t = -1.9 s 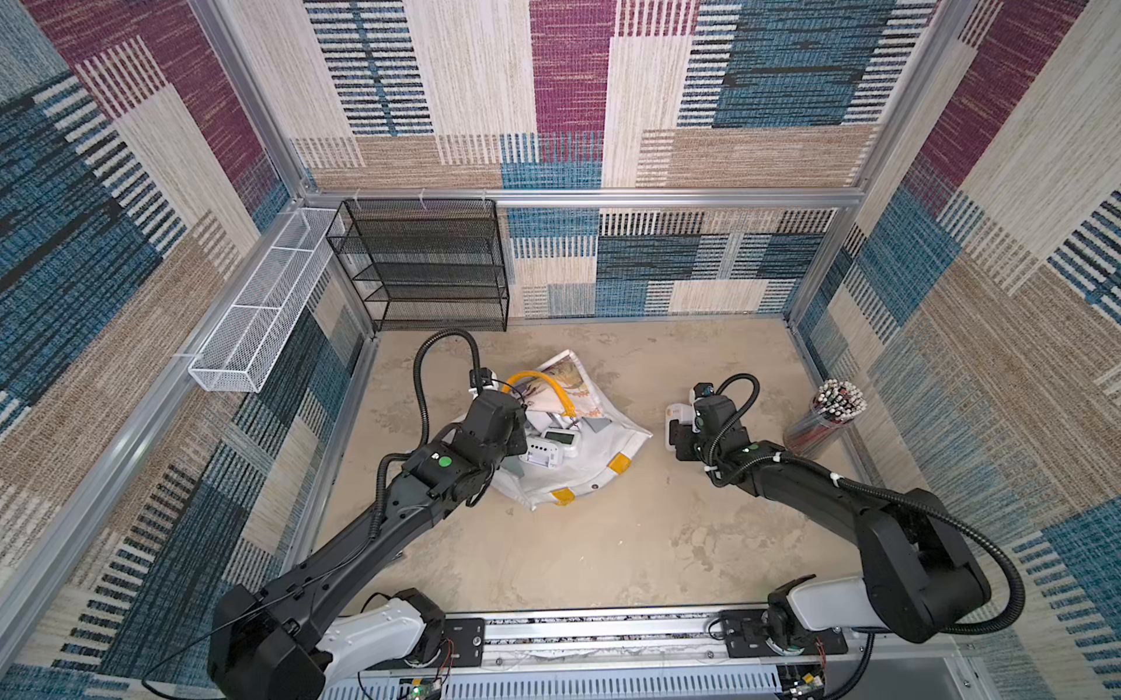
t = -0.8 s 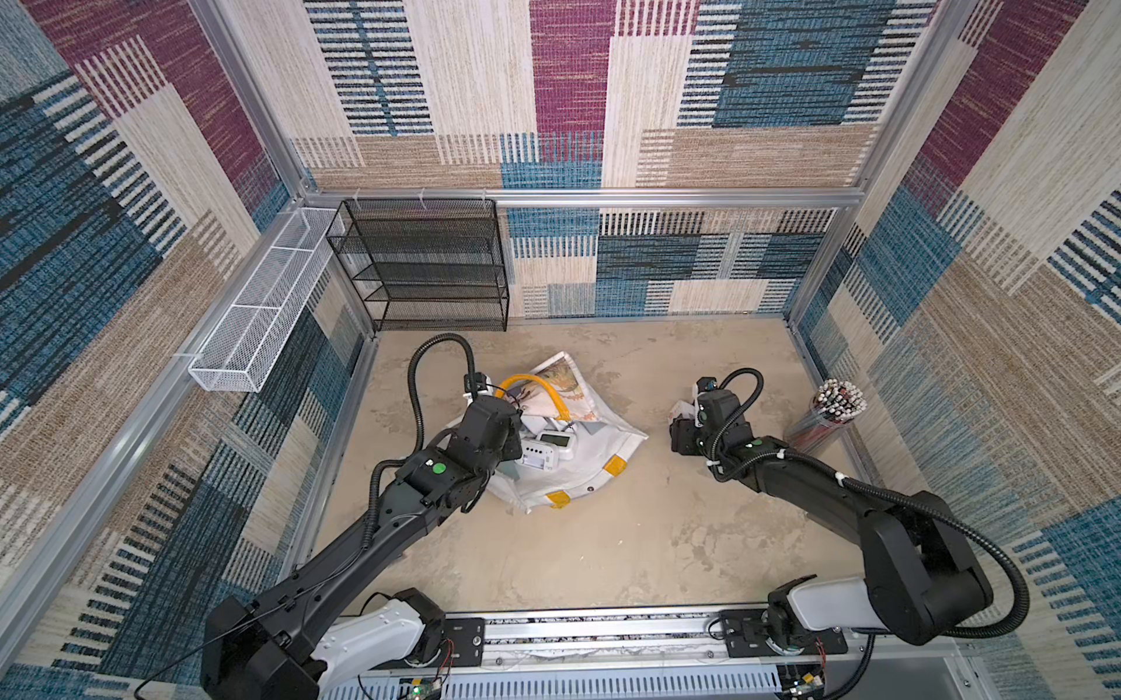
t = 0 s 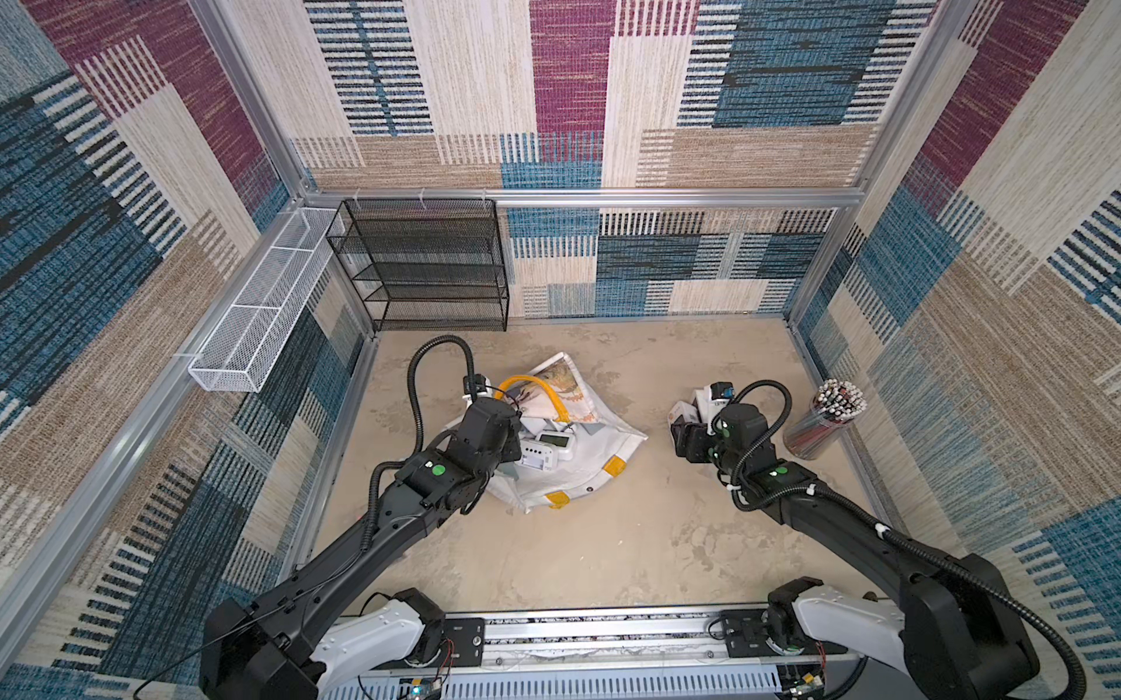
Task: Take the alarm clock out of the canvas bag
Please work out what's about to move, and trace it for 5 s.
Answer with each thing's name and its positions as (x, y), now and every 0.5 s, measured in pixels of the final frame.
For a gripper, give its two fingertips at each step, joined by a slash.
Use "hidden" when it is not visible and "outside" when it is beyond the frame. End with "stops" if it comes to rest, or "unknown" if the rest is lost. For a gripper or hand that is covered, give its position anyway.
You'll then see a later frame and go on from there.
robot's right gripper: (672, 427)/(703, 428) (668, 437)/(696, 434) (658, 446)/(684, 439) (644, 456)/(668, 446) (627, 463)/(649, 451) (611, 467)/(633, 454) (590, 469)/(612, 454) (566, 471)/(585, 455) (556, 476)/(575, 460) (544, 472)/(564, 456) (538, 469)/(558, 455)

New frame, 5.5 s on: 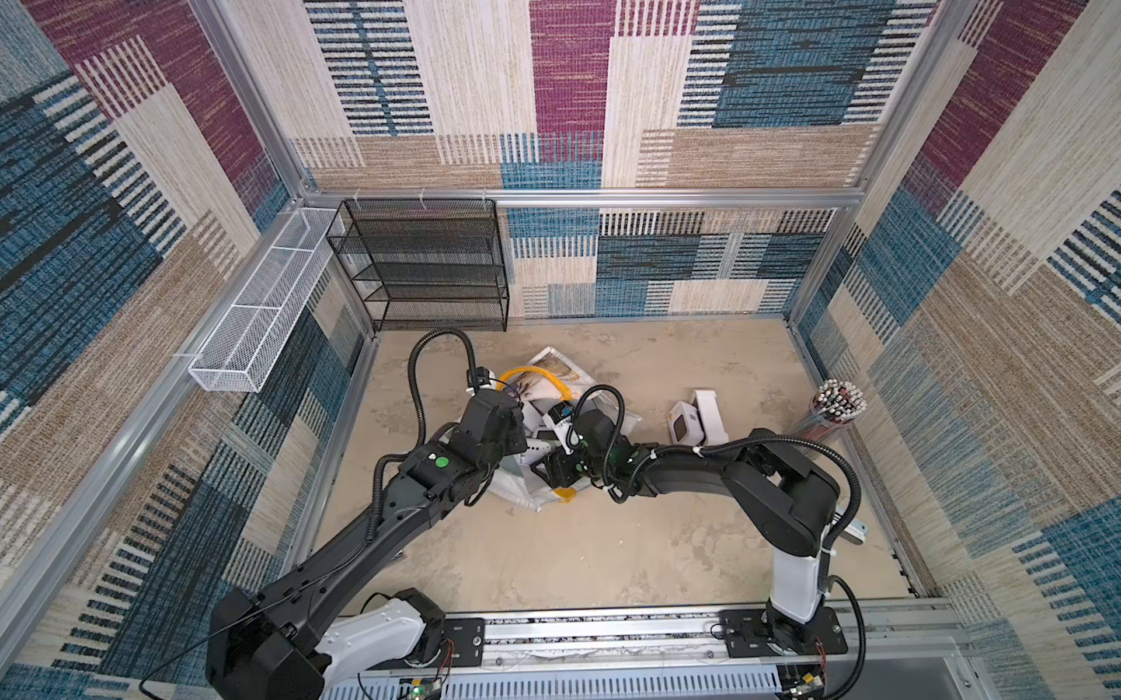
small white clock with black buttons: (540, 453) (538, 453) (538, 453) (538, 452) (539, 452) (540, 452) (540, 448) (540, 449) (545, 451) (553, 449) (568, 445)
robot's right gripper: (532, 468)/(553, 455) (528, 465)/(545, 454) (527, 463)/(542, 454) (531, 470)/(554, 460) (527, 466)/(552, 461) (529, 460)/(546, 460) (532, 452)/(542, 451) (540, 453)/(550, 452) (551, 457)/(561, 454) (559, 455)/(569, 452) (573, 452)/(583, 449)

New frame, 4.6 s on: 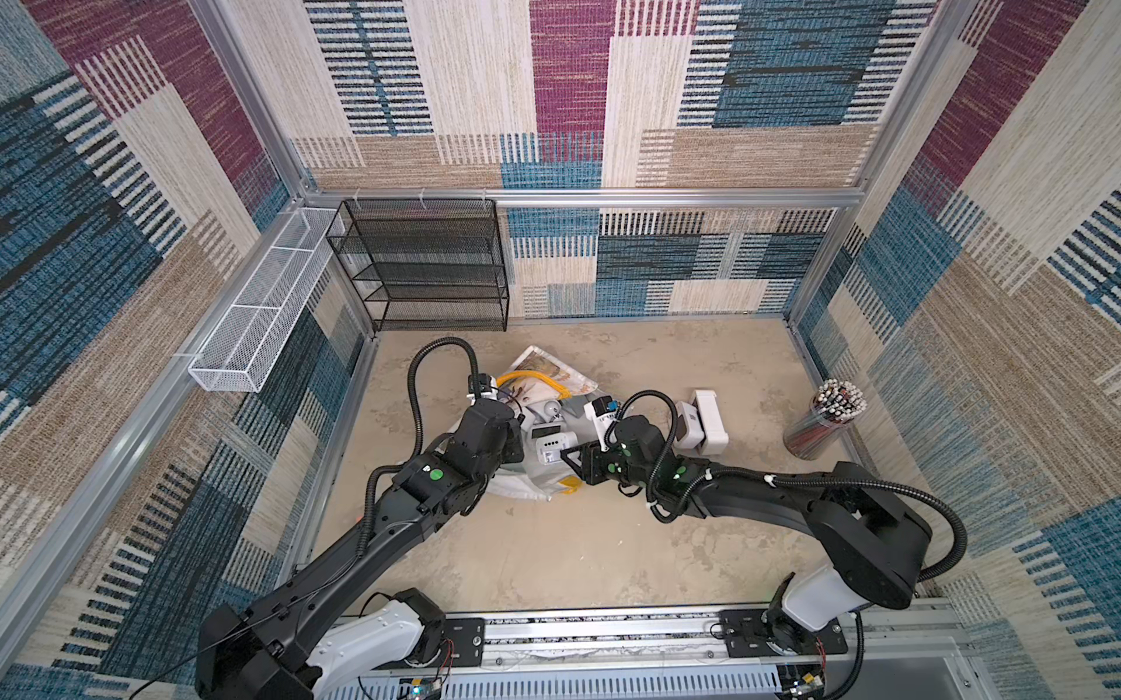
small white clock with black buttons: (555, 448) (571, 445) (593, 439) (618, 435) (643, 431) (662, 429) (666, 429) stops
robot's right gripper: (562, 455)/(572, 452) (576, 452)/(587, 449) (598, 451)/(608, 447) (633, 438)/(644, 436) (656, 438)/(669, 439) (659, 437)/(673, 439) (659, 434)/(673, 435) (657, 446)/(677, 448) (652, 441)/(680, 444) (650, 439)/(684, 442) (622, 445)/(654, 440)

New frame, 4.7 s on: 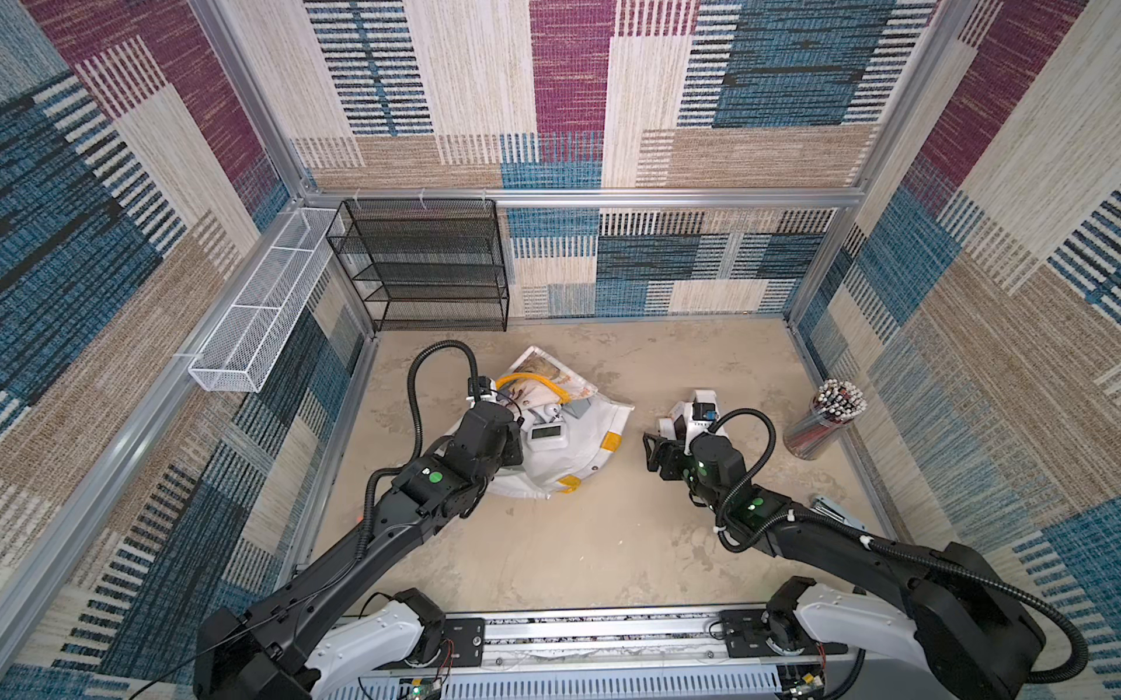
robot's left gripper: (502, 427)/(505, 426) (503, 423)/(506, 423) (504, 421)/(507, 421) (511, 407)/(514, 407) (513, 408)/(516, 408) (519, 411)/(522, 411) (522, 408)/(525, 408) (527, 408)/(530, 408) (529, 404)/(532, 404) stops
robot's right gripper: (644, 437)/(678, 438) (604, 452)/(635, 446) (573, 459)/(602, 451) (561, 469)/(588, 460) (562, 446)/(597, 428) (575, 428)/(608, 407) (580, 415)/(612, 393) (572, 406)/(602, 385) (569, 407)/(598, 384) (571, 393)/(600, 369) (566, 404)/(585, 380)

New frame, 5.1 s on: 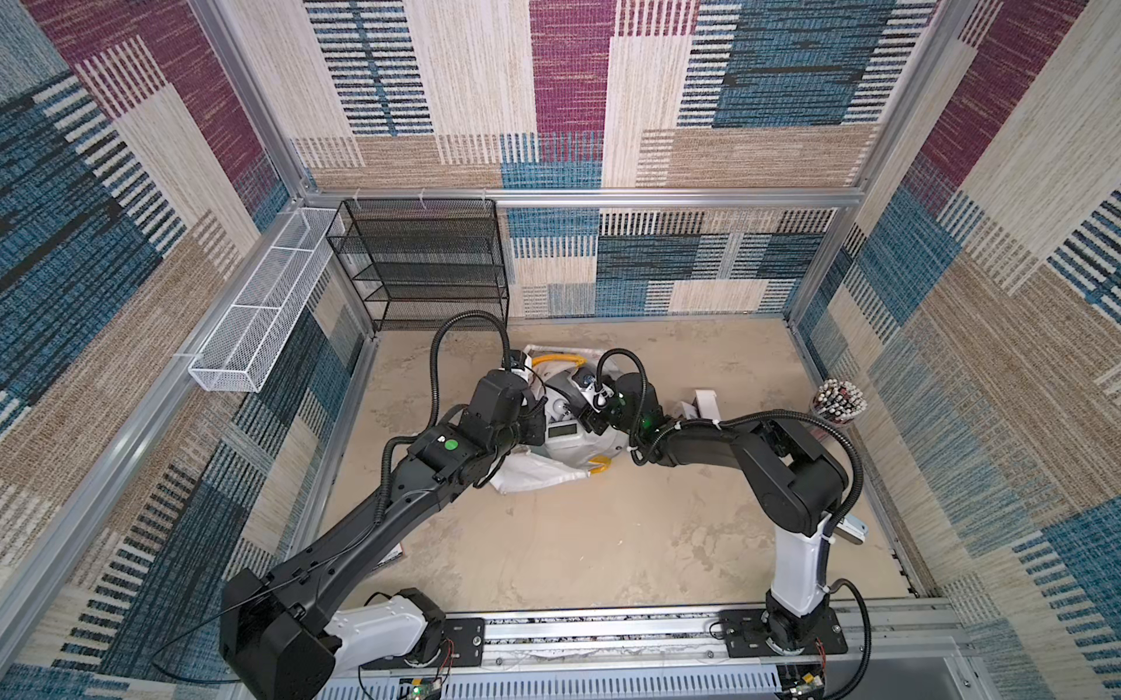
grey rectangular clock: (571, 389) (571, 390) (571, 390) (572, 390) (576, 389) (580, 389) (594, 391) (612, 398) (635, 406) (651, 411) (654, 414)
robot's right gripper: (566, 406)/(585, 383) (567, 402)/(582, 384) (563, 401)/(578, 382) (563, 399)/(573, 386) (571, 403)/(582, 389) (584, 403)/(597, 390) (597, 404)/(612, 393) (614, 416)/(629, 405) (636, 423)/(653, 415) (650, 422)/(669, 418) (649, 426)/(668, 423)

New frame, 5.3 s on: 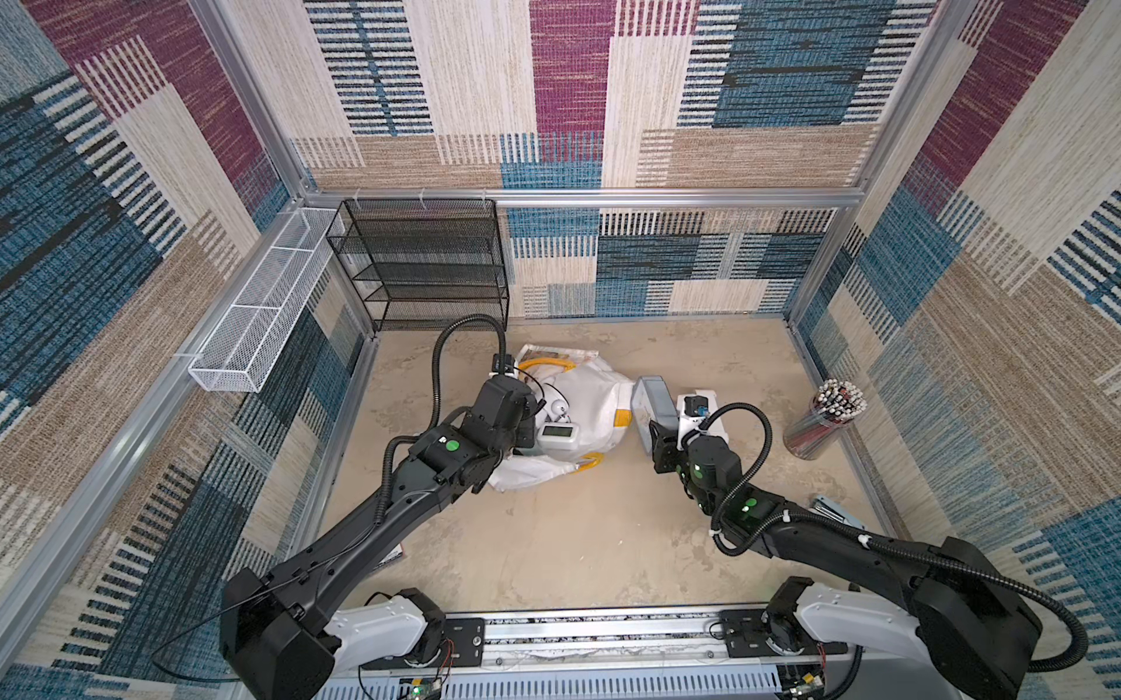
robot's right gripper: (651, 423)/(670, 421) (657, 429)/(676, 427) (647, 437)/(666, 435) (641, 433)/(660, 432) (640, 434)/(659, 433) (639, 438)/(663, 437) (637, 431)/(667, 430) (619, 423)/(649, 420) (583, 433)/(611, 428) (556, 451)/(582, 445) (537, 470)/(561, 462)

